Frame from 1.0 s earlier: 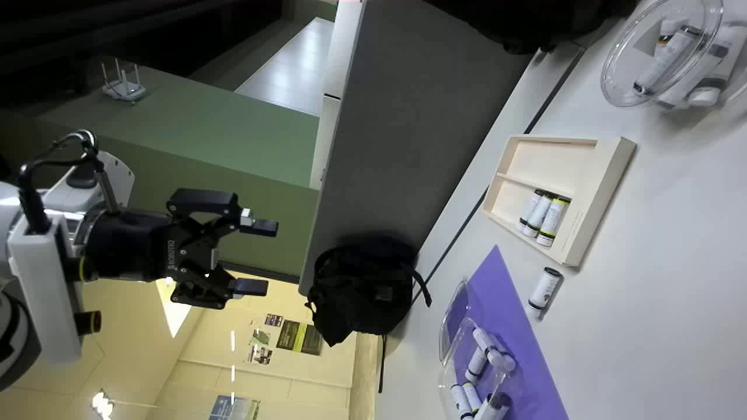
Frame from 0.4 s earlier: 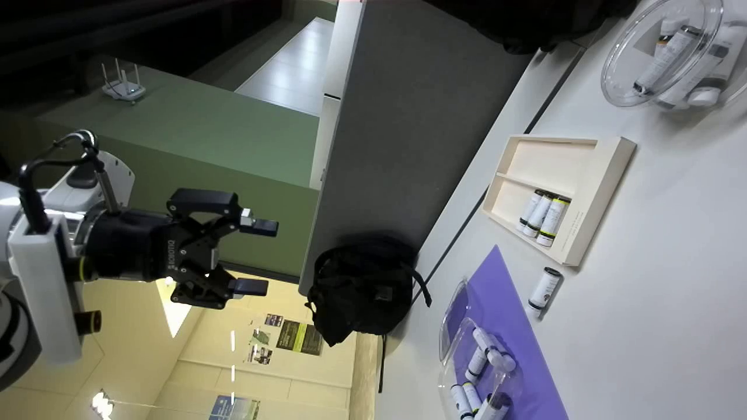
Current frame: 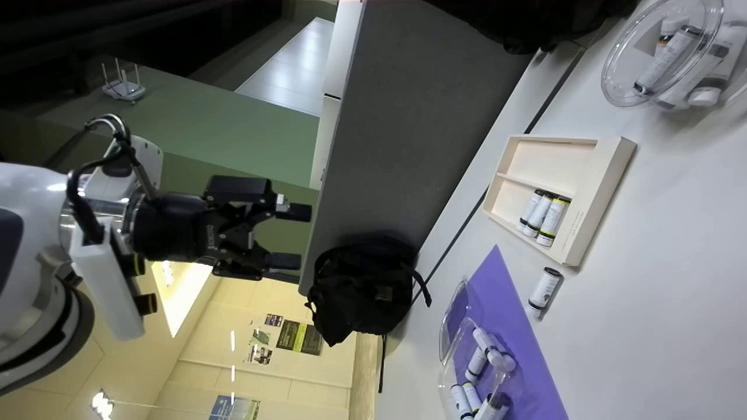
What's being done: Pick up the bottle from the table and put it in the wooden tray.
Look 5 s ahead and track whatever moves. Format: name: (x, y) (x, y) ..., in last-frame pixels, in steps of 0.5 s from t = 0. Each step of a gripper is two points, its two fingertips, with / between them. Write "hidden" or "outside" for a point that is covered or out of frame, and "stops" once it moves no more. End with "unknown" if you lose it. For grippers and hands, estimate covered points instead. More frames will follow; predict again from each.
white bottle with black cap: (545, 288) (545, 288) (545, 288) (545, 288) (545, 288) (545, 288) (545, 288) (545, 288) (545, 288) (518, 282) (462, 238)
black robot gripper: (310, 213)/(300, 261) (376, 220)/(358, 255) (396, 233)/(376, 258) (443, 268)/(421, 268) (459, 275)/(437, 273) (494, 294)/(473, 288) (525, 300)/(505, 292) (548, 301)/(530, 293) (552, 298)/(537, 291) (526, 288)/(513, 281) (470, 243)/(459, 238)

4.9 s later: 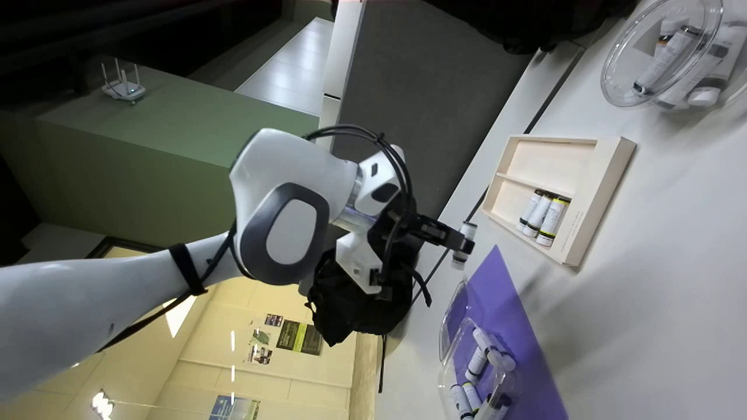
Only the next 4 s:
white bottle with black cap: (465, 243) (446, 209) (447, 197) (464, 172) (497, 188) (506, 197) (509, 204) (516, 206) (526, 205)
black robot gripper: (473, 247)/(461, 243) (454, 214)/(444, 209) (455, 197)/(445, 193) (473, 173)/(462, 170) (505, 190)/(494, 184) (513, 201)/(503, 194) (515, 208)/(506, 201) (522, 209)/(512, 202) (533, 204)/(523, 198)

